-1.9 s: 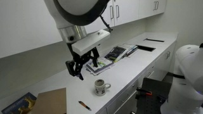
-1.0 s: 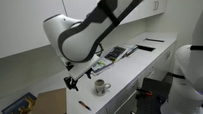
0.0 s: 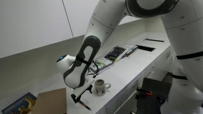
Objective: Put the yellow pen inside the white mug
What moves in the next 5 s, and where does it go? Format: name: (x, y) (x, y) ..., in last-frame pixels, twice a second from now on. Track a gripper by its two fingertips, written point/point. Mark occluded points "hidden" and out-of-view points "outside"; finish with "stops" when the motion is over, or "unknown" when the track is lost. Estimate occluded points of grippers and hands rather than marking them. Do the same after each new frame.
yellow pen: (85, 106) (85, 106) (84, 106) (82, 107) (79, 106) (77, 104) hidden hidden hidden hidden hidden
gripper: (91, 93)/(82, 102) (87, 98)/(79, 107) (84, 104)/(80, 108) (81, 106)/(80, 108) (76, 104)/(75, 106) (74, 103)/(74, 105) (75, 101)/(75, 102) (76, 88)/(74, 94) (87, 88)/(80, 100) (92, 101)/outside (87, 105)/outside

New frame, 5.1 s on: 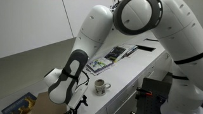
yellow pen: hidden hidden hidden hidden (72, 104) (74, 95) (75, 91) (75, 91) (75, 91) (74, 91) (71, 92)
gripper: (86, 106)/outside (82, 112)/outside outside outside (70, 101)/(69, 104) (73, 93)/(72, 94) (74, 89)/(72, 91) (74, 89)/(72, 91) (74, 89)/(73, 91) (74, 89)/(72, 91) (70, 90)/(69, 91)

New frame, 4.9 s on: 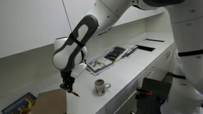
yellow pen: (72, 92) (67, 90) (68, 83) (76, 78) (83, 73) (87, 72) (91, 75) (95, 79) (98, 83) stops
gripper: (71, 90)/(70, 92) (65, 88)/(64, 89) (68, 81)/(67, 83) (76, 76)/(76, 77) (83, 71)/(83, 72) (88, 72)/(87, 73) (92, 74)/(92, 75) (96, 77)/(95, 78) (98, 81)/(97, 82) (99, 81)/(98, 85) (98, 78)/(95, 85)

